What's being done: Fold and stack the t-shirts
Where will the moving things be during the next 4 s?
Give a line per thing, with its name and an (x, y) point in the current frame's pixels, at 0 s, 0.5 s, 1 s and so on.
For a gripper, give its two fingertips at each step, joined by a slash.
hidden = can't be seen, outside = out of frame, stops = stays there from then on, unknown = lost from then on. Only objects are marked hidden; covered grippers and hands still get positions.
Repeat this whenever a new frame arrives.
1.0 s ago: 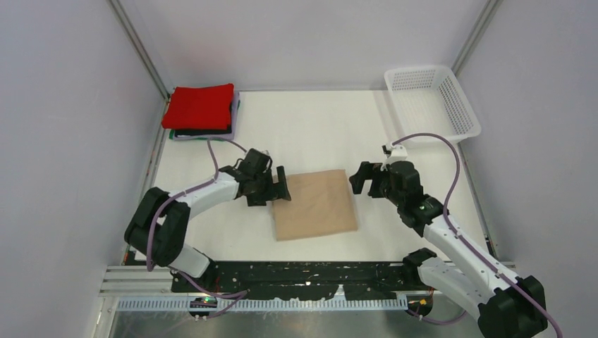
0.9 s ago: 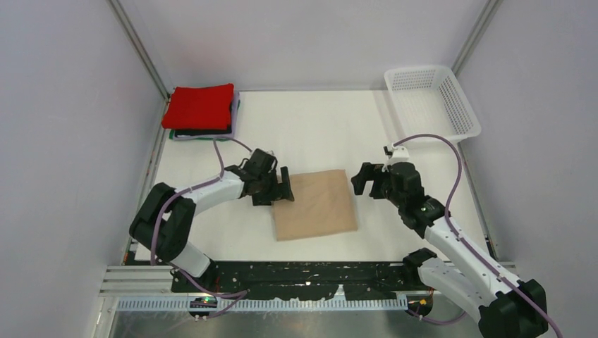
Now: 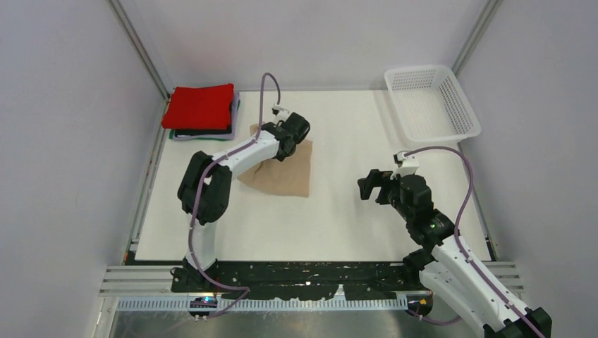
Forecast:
tan folded t-shirt: (278, 163) (243, 126) (227, 103) (219, 83) (204, 98) (196, 103) stops
robot's left gripper: (258, 150)/(259, 150) (229, 109)/(230, 110) (221, 87)/(222, 88) (207, 64)/(209, 65) (192, 82)/(194, 82) (163, 83)/(189, 88) (169, 88)/(196, 83) (219, 173)/(245, 166) (213, 186)/(238, 178)
robot's right gripper: (359, 183)/(384, 182) (357, 183)/(382, 182) (357, 186)/(381, 185) (356, 187)/(381, 186) (360, 184)/(386, 184) (362, 176)/(389, 175) (368, 171)/(395, 173) (378, 170)/(405, 176) (378, 183)/(404, 190)

